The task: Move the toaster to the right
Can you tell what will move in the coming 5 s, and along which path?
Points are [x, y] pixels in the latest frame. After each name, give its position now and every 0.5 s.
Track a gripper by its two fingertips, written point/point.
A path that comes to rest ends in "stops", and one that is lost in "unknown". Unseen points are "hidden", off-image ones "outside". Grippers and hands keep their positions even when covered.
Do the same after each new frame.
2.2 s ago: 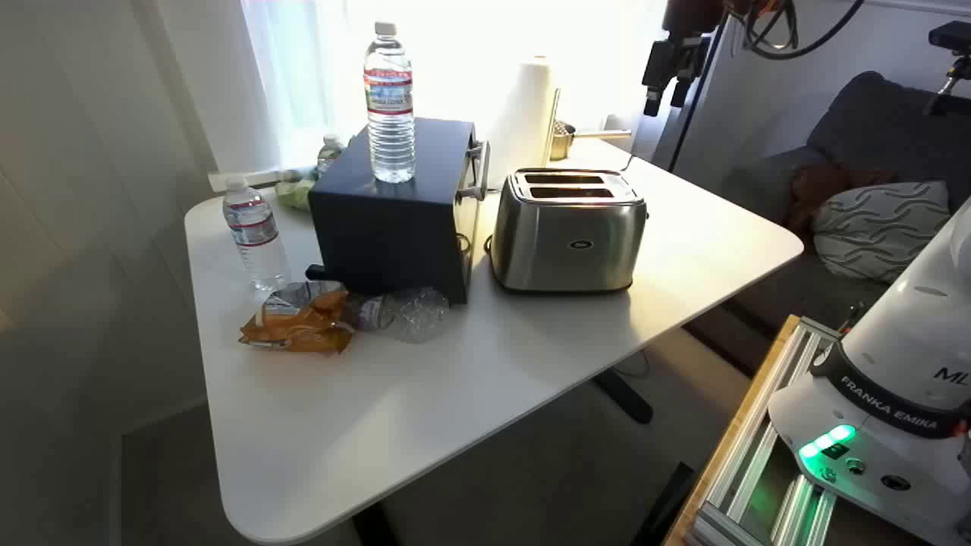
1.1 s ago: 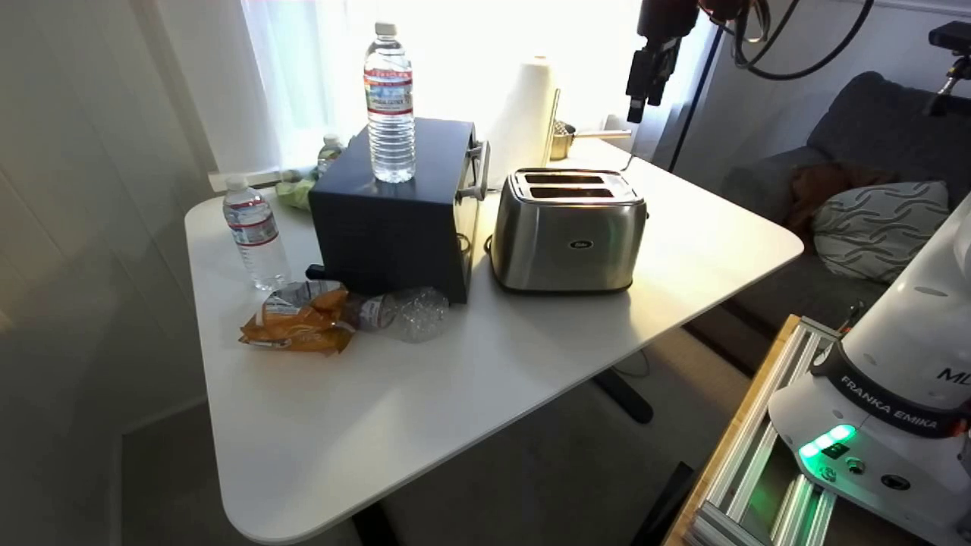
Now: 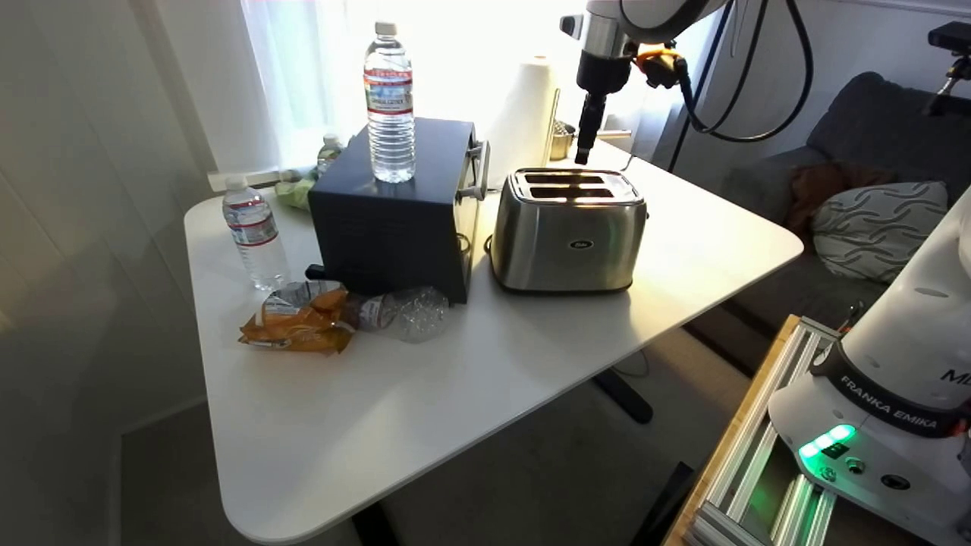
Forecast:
stainless steel toaster: [567, 231] [567, 231] [567, 231] [567, 229] [566, 228] [566, 229] [567, 230] [572, 229] [586, 225] [600, 220] [621, 214]
gripper: [586, 137]/[580, 162] [583, 138]/[580, 164] [569, 148]/[572, 173] [563, 160]/[567, 182] [561, 169]/[564, 181] [561, 171]/[565, 182] [561, 172]/[565, 182] [562, 171]/[566, 180] [577, 163]/[579, 172] [610, 167]/[610, 173] [643, 165]/[637, 169]

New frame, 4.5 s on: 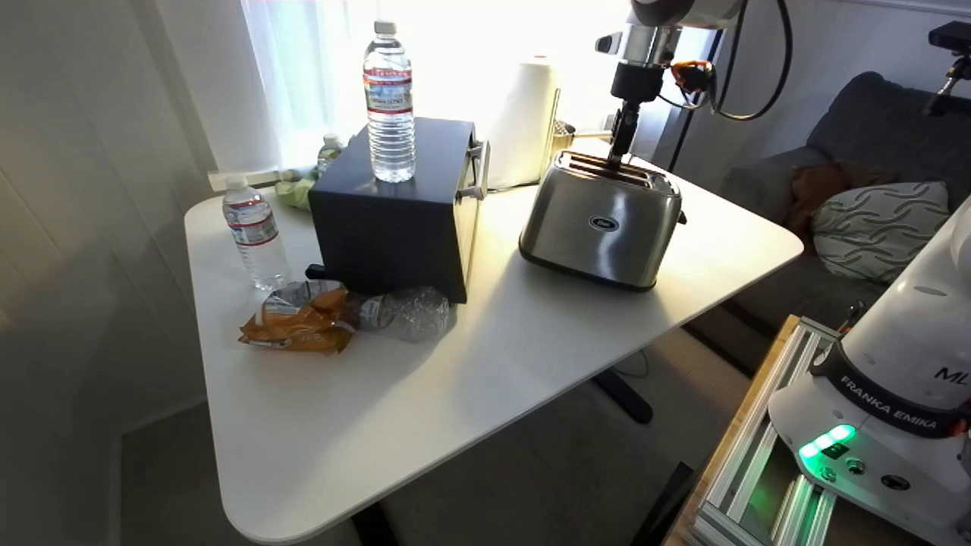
stainless steel toaster: [601, 220] [622, 213] [644, 206] [658, 204] [652, 206] [644, 197] [643, 184] [640, 167] [629, 162] [616, 161] [608, 159]
gripper: [612, 167]/[612, 173] [646, 164]/[639, 169] [681, 157]/[671, 161] [689, 161]/[678, 165] [689, 162]/[677, 165] [678, 155]/[664, 157] [683, 147]/[668, 148] [684, 135]/[669, 135] [671, 132]/[656, 131] [658, 131]/[642, 130] [648, 128]/[633, 127]

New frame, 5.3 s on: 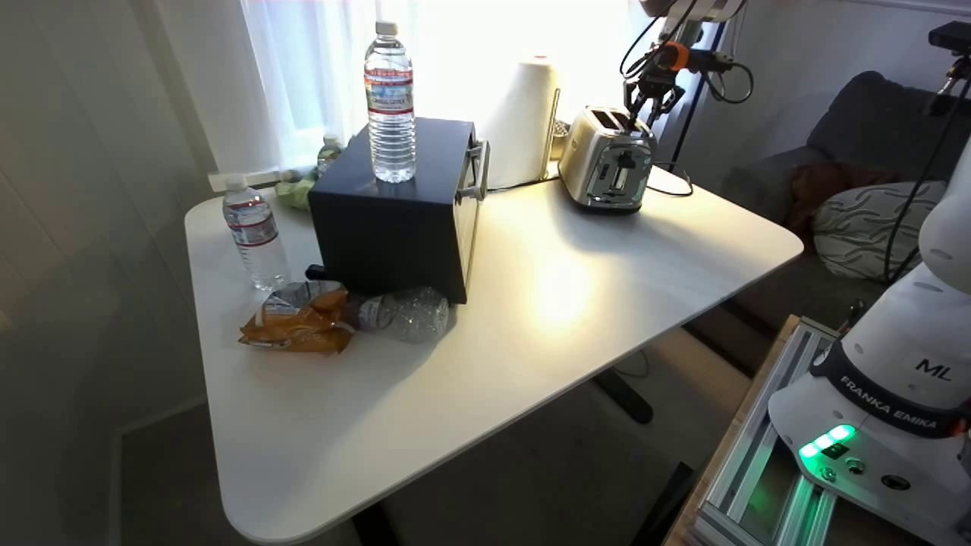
gripper: [647, 129]/[632, 128] [646, 130]/[631, 129] [644, 129]/[630, 129] [644, 130]/[630, 130] [648, 124]/[622, 123] [653, 115]/[620, 113] [656, 118]/[620, 120] [659, 119]/[624, 127] [671, 112]/[639, 122] [686, 107]/[654, 109] [685, 98]/[661, 103]

